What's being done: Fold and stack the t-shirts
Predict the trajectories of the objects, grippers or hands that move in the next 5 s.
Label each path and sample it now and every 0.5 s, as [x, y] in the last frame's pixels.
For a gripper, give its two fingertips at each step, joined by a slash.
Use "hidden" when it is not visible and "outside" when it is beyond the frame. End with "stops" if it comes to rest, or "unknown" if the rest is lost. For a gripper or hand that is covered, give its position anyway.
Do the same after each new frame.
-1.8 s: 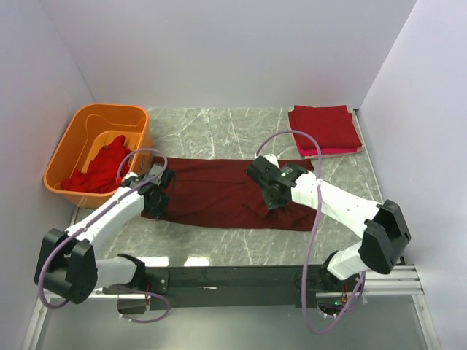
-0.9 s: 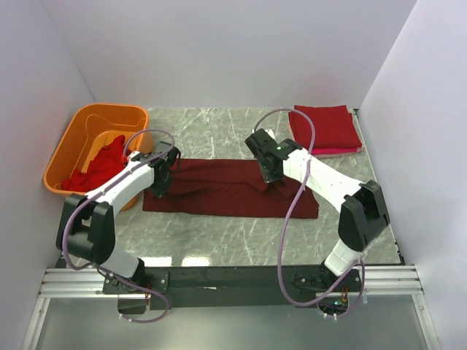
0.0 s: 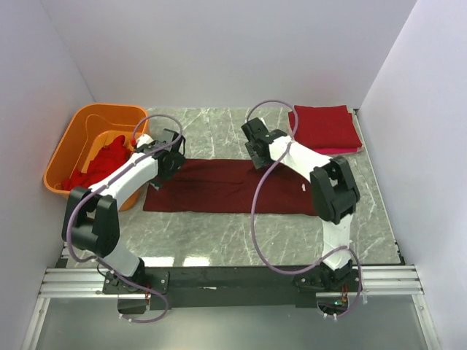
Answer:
dark maroon t-shirt: [231, 186] [231, 186] [231, 186] [230, 187] [225, 190] [212, 203] [212, 203] [216, 199] [234, 175] stops
robot's left gripper: [162, 183]/[178, 165] [176, 180]/[194, 165] [174, 180]/[193, 164] [182, 174]/[202, 162] [182, 194]/[201, 181] [194, 235]/[217, 226] [194, 231]/[218, 228] [201, 245]/[224, 244] [238, 217]/[259, 216] [226, 200]/[248, 201] [191, 234]/[210, 229]
robot's right gripper: [265, 164]/[282, 156] [260, 176]/[279, 173] [250, 151]/[268, 151] [265, 183]/[284, 186] [257, 172]/[276, 175] [222, 152]/[239, 148] [228, 161]/[247, 160] [226, 173]/[245, 174] [234, 138]/[250, 142] [244, 117]/[261, 123] [266, 197]/[285, 204]

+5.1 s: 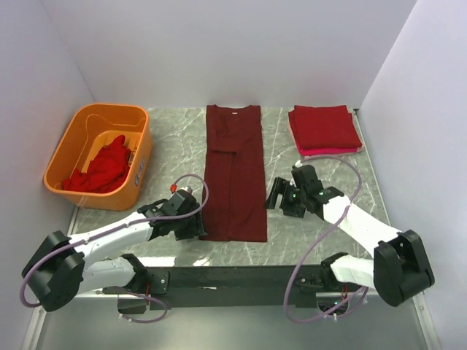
dark maroon t-shirt: [234, 174] [234, 174] [234, 174] [233, 178] [232, 181] [231, 166] [232, 159] stops
robot's left gripper: [194, 235]/[207, 231] [201, 233]/[205, 231] [206, 235]/[206, 235] [204, 240]/[204, 240] [208, 235]/[208, 235] [210, 196]/[210, 196] [208, 164]/[208, 164] [207, 156]/[207, 156] [203, 158]/[211, 154] [193, 166]/[212, 156] [194, 190]/[213, 180]
robot's right gripper: [264, 207]/[283, 213] [262, 223]/[279, 227] [263, 236]/[270, 237] [263, 243]/[263, 243] [259, 235]/[259, 235] [255, 191]/[255, 191] [258, 161]/[258, 161] [257, 155]/[257, 155] [253, 153]/[260, 155] [253, 158]/[269, 162] [259, 181]/[274, 186]

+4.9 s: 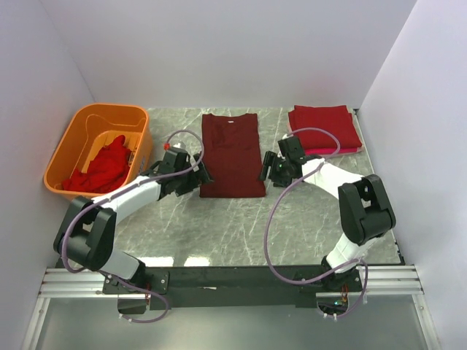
dark maroon t-shirt: [231, 156] [231, 156] [231, 157] [231, 162] [227, 178] [226, 164] [227, 160] [227, 156] stops
robot's left gripper: [194, 188]/[213, 178] [197, 193]/[211, 186] [204, 194]/[206, 193] [203, 200]/[203, 200] [194, 205]/[194, 205] [192, 161]/[192, 161] [196, 137]/[196, 137] [193, 137]/[201, 131] [185, 143]/[203, 131] [174, 155]/[193, 143] [163, 165]/[181, 152]
robot's right gripper: [258, 180]/[274, 185] [260, 185]/[274, 189] [259, 191]/[266, 193] [259, 200]/[259, 200] [260, 208]/[260, 208] [261, 159]/[261, 159] [259, 137]/[259, 137] [248, 128]/[256, 131] [250, 131]/[266, 137] [247, 146]/[261, 149] [245, 154]/[256, 155]

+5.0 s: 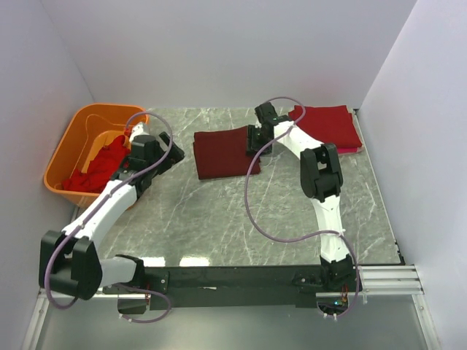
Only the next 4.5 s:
dark maroon t-shirt: [226, 153] [225, 154] [253, 152] [289, 140] [299, 126] [300, 110] [313, 114] [322, 125] stops
robot's left gripper: [164, 164]/[183, 151] [153, 171]/[172, 157] [151, 174]/[169, 159] [148, 176]/[167, 161] [147, 177]/[166, 162] [147, 176]/[166, 161] [146, 175]/[165, 159] [144, 173]/[162, 156] [143, 171]/[160, 153] [142, 164]/[159, 146]
robot's right gripper: [246, 154]/[258, 155] [248, 156]/[248, 156] [274, 144]/[274, 144] [304, 123]/[304, 123] [307, 105]/[307, 105] [312, 91]/[312, 91] [329, 96]/[329, 96] [339, 111]/[339, 111] [330, 109]/[351, 112] [315, 113]/[337, 123]

